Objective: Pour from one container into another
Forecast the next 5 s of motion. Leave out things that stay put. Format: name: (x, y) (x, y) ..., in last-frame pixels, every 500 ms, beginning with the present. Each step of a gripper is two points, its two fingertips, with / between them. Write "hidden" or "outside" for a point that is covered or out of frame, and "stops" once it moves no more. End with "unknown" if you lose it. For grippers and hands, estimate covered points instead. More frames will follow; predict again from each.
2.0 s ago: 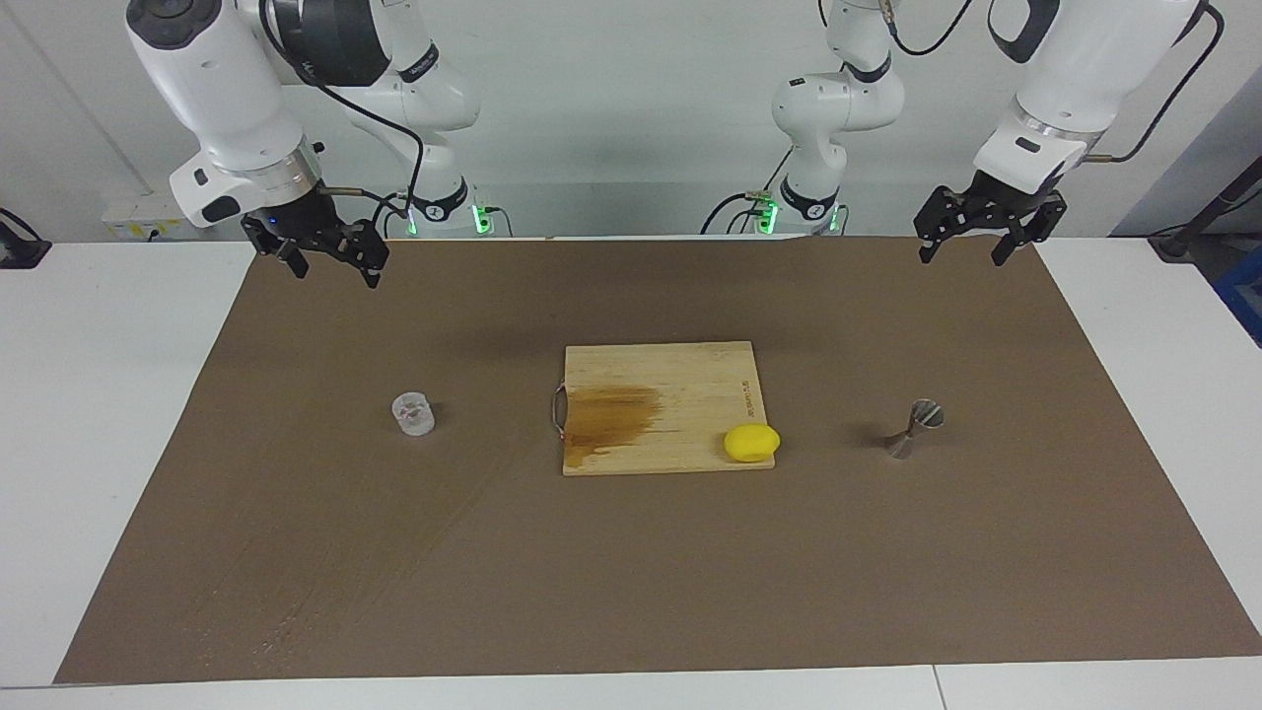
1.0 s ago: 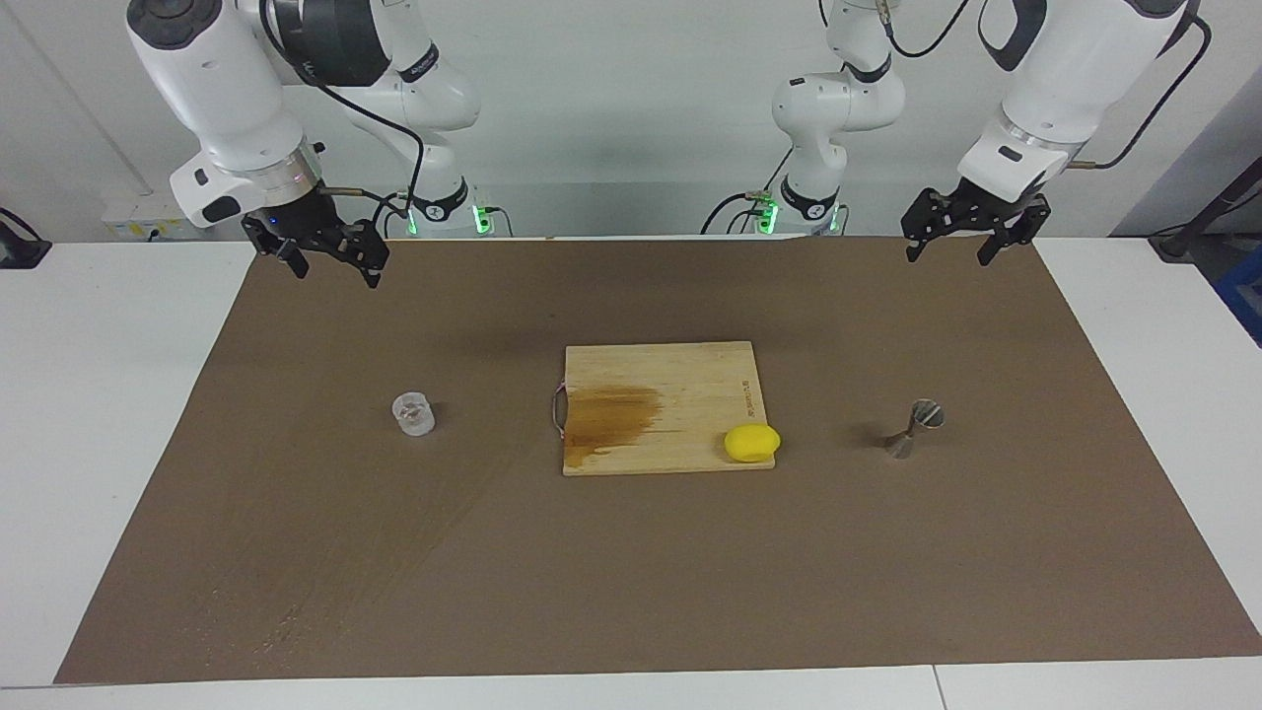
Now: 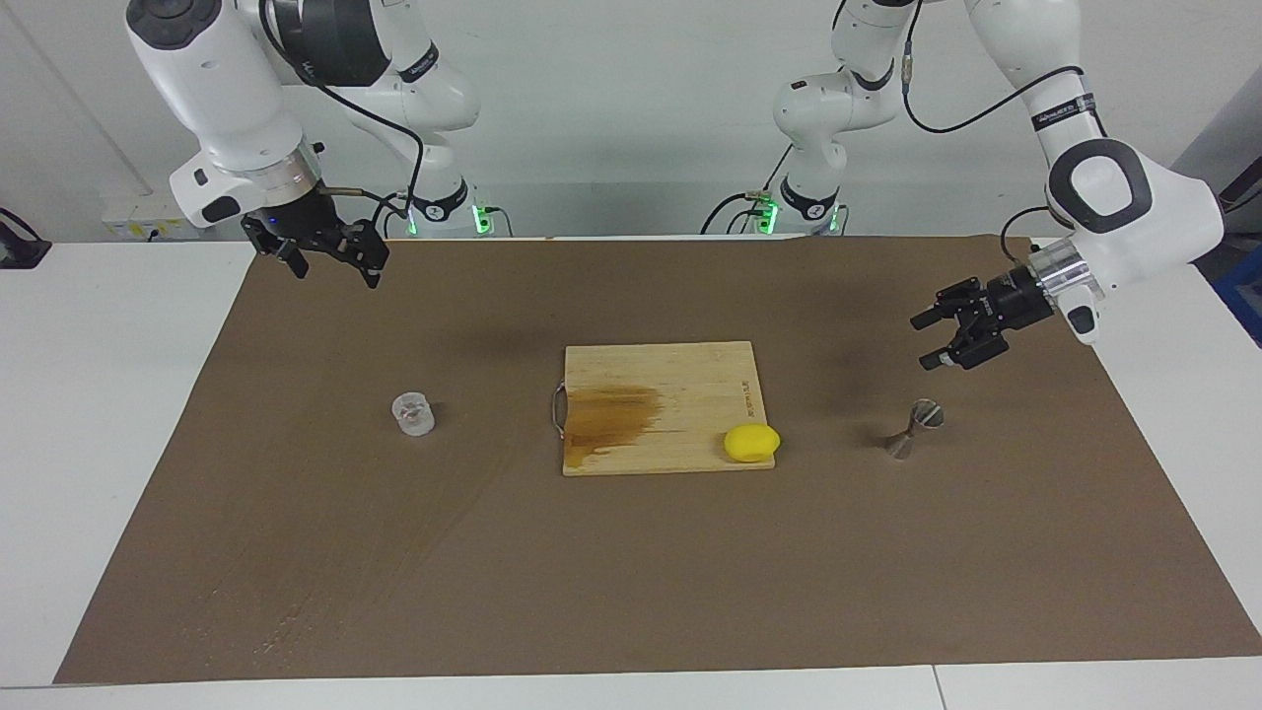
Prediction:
metal jigger: (915, 428) (915, 428) (915, 428) (915, 428) (915, 428) (913, 428) (886, 426) (817, 414) (693, 409) (615, 405) (607, 408)
robot's left gripper: (924, 360)/(916, 325) (980, 406)/(930, 366) (973, 412)/(922, 374) (967, 420)/(915, 385) (957, 429)/(908, 396) (944, 428)/(914, 407) (922, 423)/(895, 402) (855, 411)/(832, 384) (712, 409)/(691, 382) (617, 408)/(600, 382) (616, 412)/(598, 387)
robot's right gripper: (306, 272)/(372, 282) (306, 272)/(372, 282) (306, 272)/(372, 282) (306, 272)/(372, 282) (306, 272)/(372, 282) (306, 272)/(372, 282) (306, 272)/(372, 282) (306, 272)/(372, 282) (301, 282)/(370, 288) (307, 284)/(374, 287) (316, 294)/(360, 320)

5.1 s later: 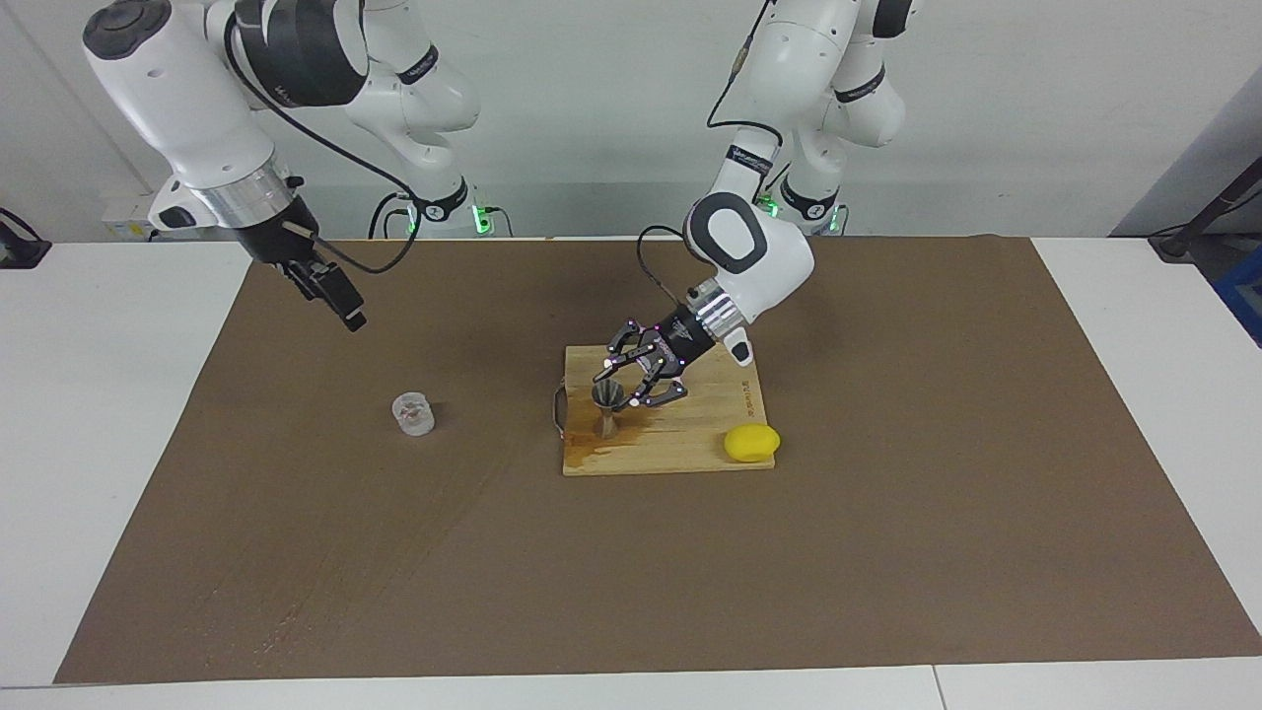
small clear glass: (412, 412) (412, 412) (412, 412) (412, 412) (412, 412) (412, 412) (412, 412) (421, 410) (449, 404) (516, 400) (562, 402)
robot's left gripper: (616, 412)/(598, 387) (619, 415)/(597, 385) (631, 415)/(597, 369) (724, 401)/(679, 357) (880, 423)/(829, 400) (958, 433)/(942, 402) (972, 337)/(1019, 319) (956, 258)/(1022, 258) (943, 254)/(1010, 255) (941, 251)/(1007, 252) (933, 245)/(999, 247)
robot's right gripper: (317, 296)/(357, 325) (330, 334)/(336, 382) (362, 390)/(357, 435) (390, 392)/(387, 433) (410, 397)/(405, 442) (428, 399)/(422, 441) (424, 400)/(418, 440) (427, 409)/(422, 434) (461, 403)/(457, 429) (523, 401)/(521, 428) (560, 404)/(558, 432)

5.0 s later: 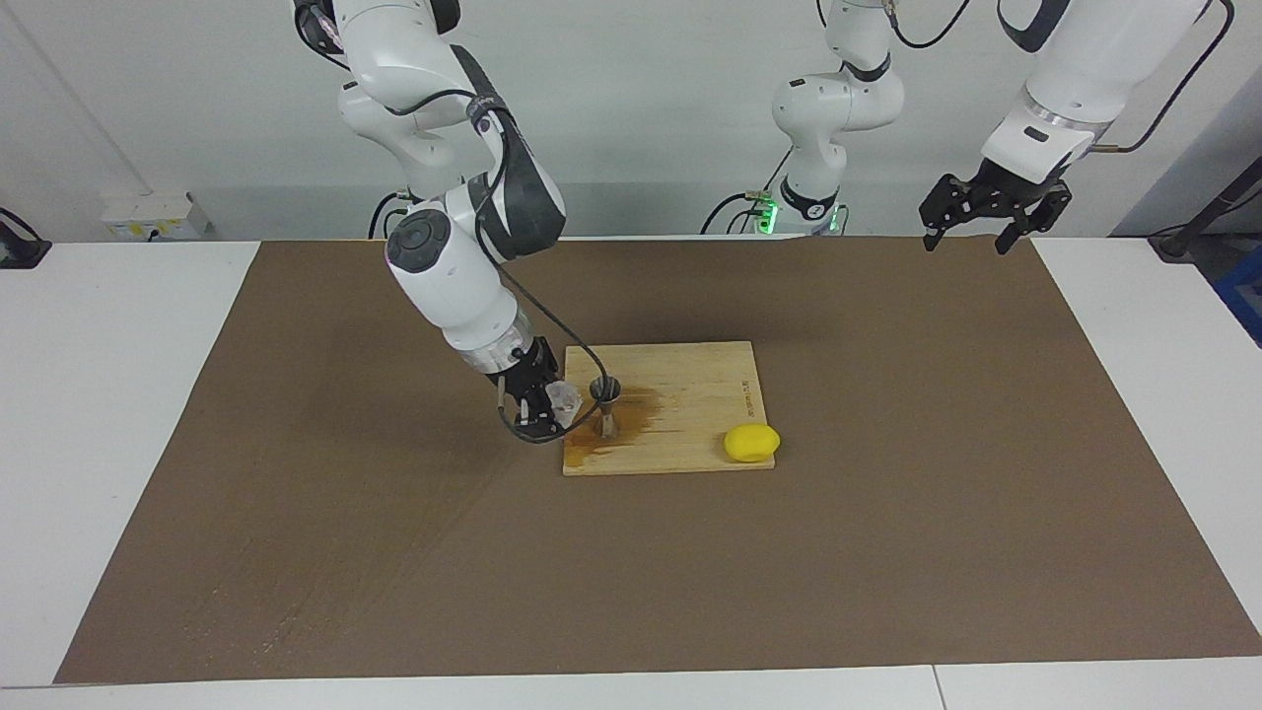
small clear glass: (562, 402) (572, 400) (566, 398) (566, 394) (568, 390) (575, 385) (579, 383) (580, 383) (575, 390) (549, 404) (477, 422)
robot's right gripper: (560, 404)/(558, 432) (566, 400)/(567, 428) (566, 396)/(571, 422) (562, 392)/(571, 417) (564, 386)/(576, 409) (570, 383)/(582, 407) (576, 381)/(586, 405) (578, 379)/(588, 404) (576, 384)/(583, 409) (549, 398)/(551, 426) (484, 424)/(479, 453)

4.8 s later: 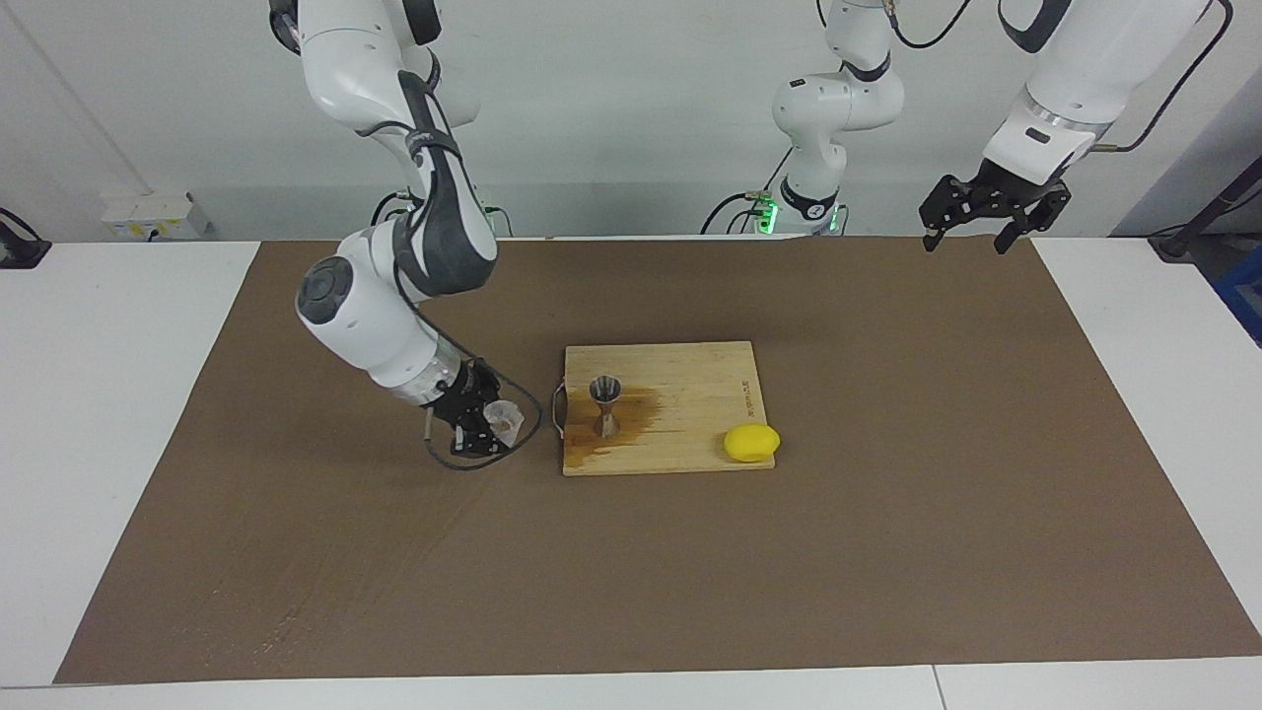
small clear glass: (503, 420) (422, 426) (398, 420) stops
robot's right gripper: (506, 420)/(503, 449) (431, 423)/(427, 449) (412, 413)/(407, 444) (391, 394)/(381, 442) (382, 375)/(397, 415) (373, 376)/(416, 397) (342, 329)/(401, 340) (309, 285)/(377, 291) (310, 277)/(379, 284) stops

